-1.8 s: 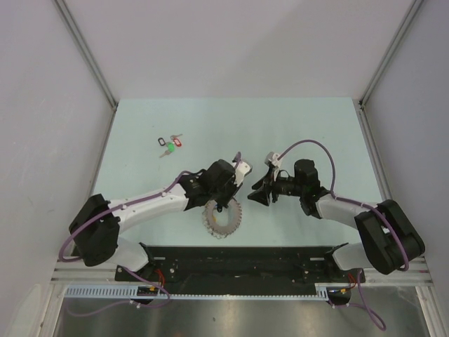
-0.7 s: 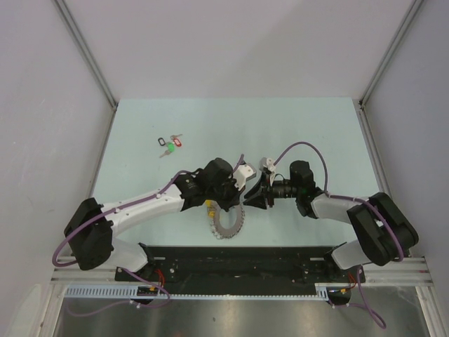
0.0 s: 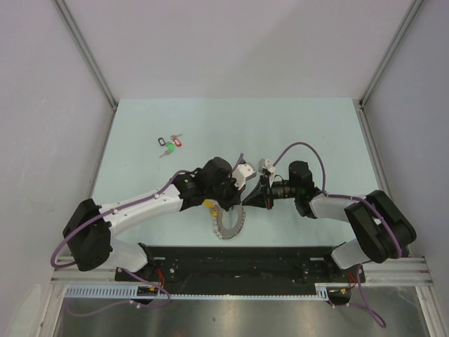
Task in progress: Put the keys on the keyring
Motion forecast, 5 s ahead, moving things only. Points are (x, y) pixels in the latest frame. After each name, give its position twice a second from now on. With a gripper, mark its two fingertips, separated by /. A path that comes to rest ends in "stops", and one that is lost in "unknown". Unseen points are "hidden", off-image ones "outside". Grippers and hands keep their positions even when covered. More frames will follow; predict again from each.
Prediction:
metal keyring disc with tagged keys: (229, 220) (238, 215) (244, 213) (245, 216) (245, 219) (241, 216) (238, 212) (222, 208) (215, 207) (214, 205) (214, 211)
robot's left gripper: (240, 202)/(240, 202) (224, 184)/(232, 193) (234, 190)/(239, 200) (240, 199)/(242, 207) (241, 202)/(241, 203) (242, 203)/(242, 203) (239, 199)/(239, 199) (223, 193)/(223, 193) (211, 193)/(211, 193) (205, 187)/(205, 187) (207, 190)/(207, 190)
robot's right gripper: (242, 202)/(242, 202) (244, 197)/(244, 197) (246, 195)/(246, 195) (245, 200)/(245, 200) (244, 202)/(244, 202) (244, 202)/(244, 202) (245, 205)/(246, 193) (257, 180)/(265, 170) (260, 183)/(269, 177) (244, 188)/(250, 182) (216, 189)/(217, 182)

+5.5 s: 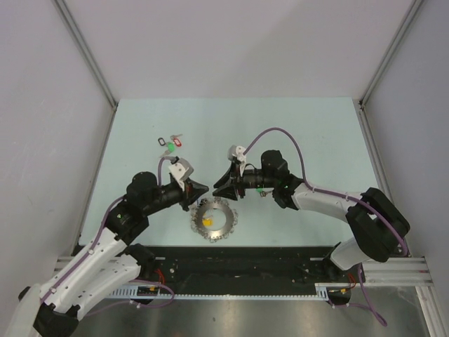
robot's left gripper: (208, 188)/(208, 188) (194, 184)/(211, 195) (204, 197)/(214, 201) (215, 200)/(224, 204) (221, 200)/(229, 203) (233, 205)/(240, 208) (210, 185)/(224, 191) (172, 176)/(190, 180) (170, 177)/(188, 182) stops
robot's right gripper: (213, 192)/(214, 186) (231, 195)/(236, 190) (241, 193)/(247, 190) (249, 197)/(255, 194) (249, 195)/(255, 192) (251, 195)/(256, 192) (241, 200)/(245, 195) (228, 205)/(230, 200) (229, 210)/(231, 205) (227, 208)/(227, 208) (235, 209)/(235, 209)

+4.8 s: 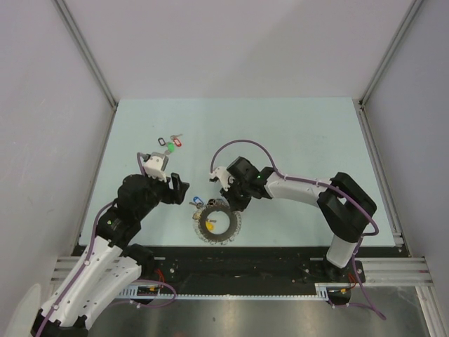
metal keyring disc with tagged keys: (217, 223) (219, 221) (219, 221) (218, 218) (217, 214) (223, 201) (228, 196) (214, 205) (216, 209) stops
robot's left gripper: (170, 178)/(188, 183) (171, 179)/(188, 184) (172, 179)/(189, 184) (173, 179)/(190, 185) (175, 178)/(192, 186) (191, 175)/(204, 191) (202, 171)/(211, 187) (184, 171)/(197, 186) stops
robot's right gripper: (232, 209)/(232, 209) (237, 208)/(238, 206) (237, 209)/(238, 207) (236, 208)/(236, 208) (233, 197)/(233, 197) (232, 184)/(232, 184) (237, 171)/(237, 171) (223, 193)/(223, 193) (237, 212)/(238, 211) (242, 216)/(248, 212) (240, 209)/(243, 207)

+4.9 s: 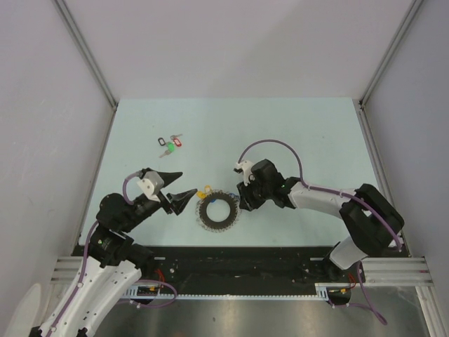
metal keyring disc with tagged keys: (218, 211) (218, 211) (218, 211) (232, 204) (215, 196) (223, 194) (230, 198) stops
robot's left gripper: (183, 173)/(197, 188) (183, 173)/(197, 188) (183, 173)/(197, 189) (185, 176)/(198, 192) (202, 179)/(210, 197) (212, 176)/(215, 186) (221, 178)/(223, 185) (224, 180)/(225, 184) (223, 182)/(224, 186) stops
robot's right gripper: (240, 207)/(243, 204) (239, 212)/(242, 210) (238, 210)/(238, 210) (232, 188)/(232, 188) (227, 184)/(227, 184) (233, 176)/(233, 176) (230, 179)/(230, 179) (228, 180)/(228, 180) stops

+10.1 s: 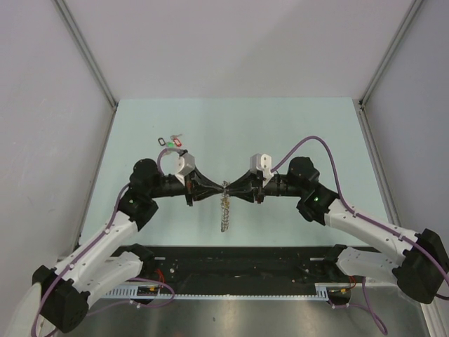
metal keyring disc with tagged keys: (225, 206) (222, 206) (224, 209) (223, 212) (219, 205) (213, 196) (213, 196) (214, 196) (214, 197) (219, 203) (225, 212)
green-tagged key: hidden (263, 190) (263, 190) (263, 190) (263, 190) (263, 190) (263, 190) (263, 190) (260, 189) (252, 185) (240, 198)
robot's left gripper: (223, 189)/(223, 189) (219, 192)/(219, 192) (219, 193)/(219, 193) (220, 195)/(220, 195) (217, 189)/(217, 189) (208, 181)/(208, 181) (207, 181)/(207, 181) (207, 181)/(207, 181) (207, 181)/(207, 181) (214, 188)/(214, 188) (223, 198)/(223, 198)
robot's right gripper: (226, 192)/(226, 187) (235, 186)/(241, 170) (228, 191)/(233, 176) (225, 191)/(229, 176) (247, 171)/(256, 163) (260, 188)/(264, 186) (259, 190)/(262, 189) (259, 191)/(261, 190) (260, 192)/(260, 192) (251, 182)/(251, 182) (240, 198)/(240, 198)

